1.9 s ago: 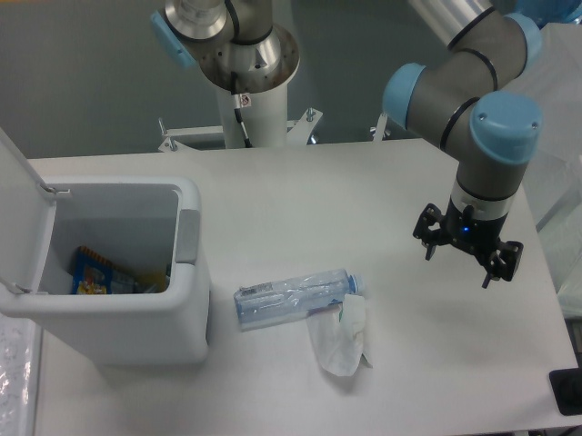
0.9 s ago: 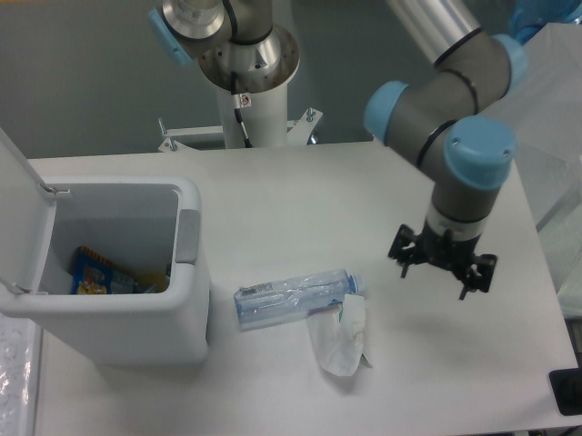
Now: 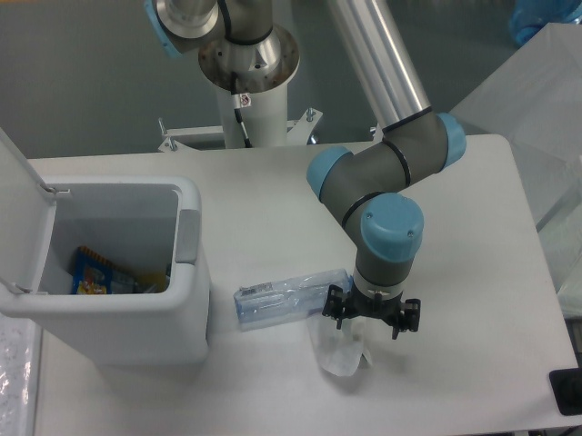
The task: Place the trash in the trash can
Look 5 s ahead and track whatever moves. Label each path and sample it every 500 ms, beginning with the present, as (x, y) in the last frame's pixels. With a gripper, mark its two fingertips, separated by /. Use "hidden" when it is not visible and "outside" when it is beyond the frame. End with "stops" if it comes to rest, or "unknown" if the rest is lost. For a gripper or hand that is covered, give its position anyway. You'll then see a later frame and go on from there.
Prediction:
crumpled white plastic wrapper: (340, 336) (343, 341) (347, 349) (356, 361) (370, 377) (338, 362) (238, 316) (127, 267) (128, 270) stops
gripper: (392, 333)/(341, 324) (377, 338)/(337, 331) (360, 339)/(354, 338) (383, 357)/(376, 357) (398, 368)/(390, 367) (371, 351)/(360, 350) (270, 300)/(257, 297) (163, 263)/(150, 258) (179, 225)/(115, 201) (182, 229)/(107, 204) (319, 311)/(247, 291)

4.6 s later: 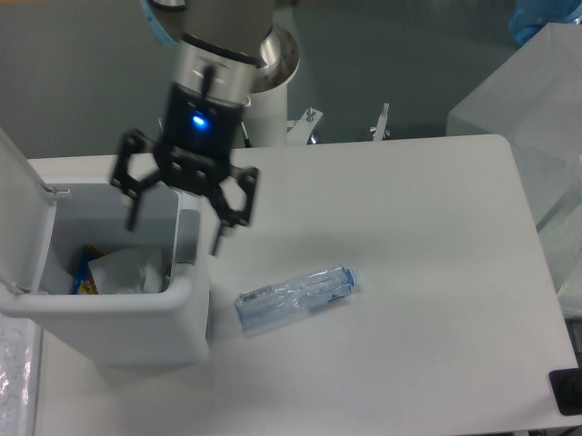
gripper: (200, 247)/(125, 223) (352, 320)/(280, 300) (394, 361)/(331, 338) (394, 357)/(335, 336) (404, 334)/(352, 312) (404, 307)/(363, 275) (406, 293)/(371, 258) (403, 291)/(369, 256) (395, 290)/(364, 254) (369, 282)/(341, 246) (361, 287)/(338, 258)

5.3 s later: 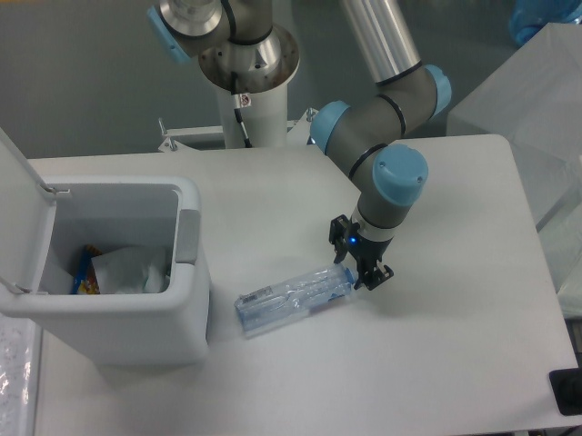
clear plastic bottle: (296, 300) (303, 324) (306, 325) (320, 306) (334, 288) (335, 257) (302, 213) (247, 185) (198, 188) (172, 213) (165, 235)
gripper: (358, 285)/(339, 262) (354, 280)/(347, 273) (356, 280)/(350, 274) (379, 278)/(373, 272) (401, 254)/(391, 244) (398, 204)/(388, 194) (377, 157)/(366, 147) (323, 131)/(312, 120) (290, 132)/(281, 119) (254, 171)/(245, 155) (233, 180)/(216, 144)

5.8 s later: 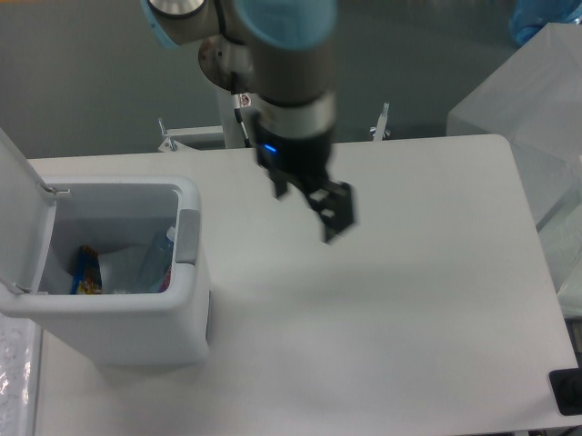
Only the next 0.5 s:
gripper: (324, 232)/(281, 192) (460, 291)/(404, 263)

